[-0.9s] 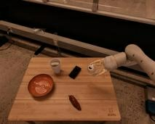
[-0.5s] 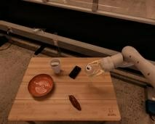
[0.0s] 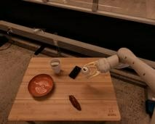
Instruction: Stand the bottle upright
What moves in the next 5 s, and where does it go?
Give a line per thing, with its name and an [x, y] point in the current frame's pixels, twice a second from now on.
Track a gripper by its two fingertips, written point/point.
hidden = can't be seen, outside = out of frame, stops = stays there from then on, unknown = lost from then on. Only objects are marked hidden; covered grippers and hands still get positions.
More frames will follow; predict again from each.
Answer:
clear plastic bottle with white cap: [86, 74] [83, 76] [80, 77] [77, 79] [76, 81] [77, 82] [78, 83] stops
robot's right gripper: [85, 74]/[85, 73] [82, 77]/[82, 75] [79, 79]/[79, 78] [76, 81]/[76, 80] [74, 83]/[74, 82] [75, 83]/[74, 82] [76, 83]/[76, 82] stops

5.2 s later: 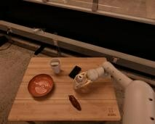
clear plastic bottle with white cap: [79, 83] [80, 83] [80, 83] [80, 83] [80, 83] [81, 83] [82, 84] [82, 84] [82, 84] stops
robot's right gripper: [77, 83]/[77, 82] [78, 83]/[78, 82] [78, 83]/[78, 82] [78, 84]/[77, 83] [79, 84]/[78, 83] [80, 84]/[80, 83] [81, 85]/[80, 84] [81, 85]/[81, 84] [83, 89]/[79, 82] [86, 92]/[77, 78] [86, 92]/[77, 78]

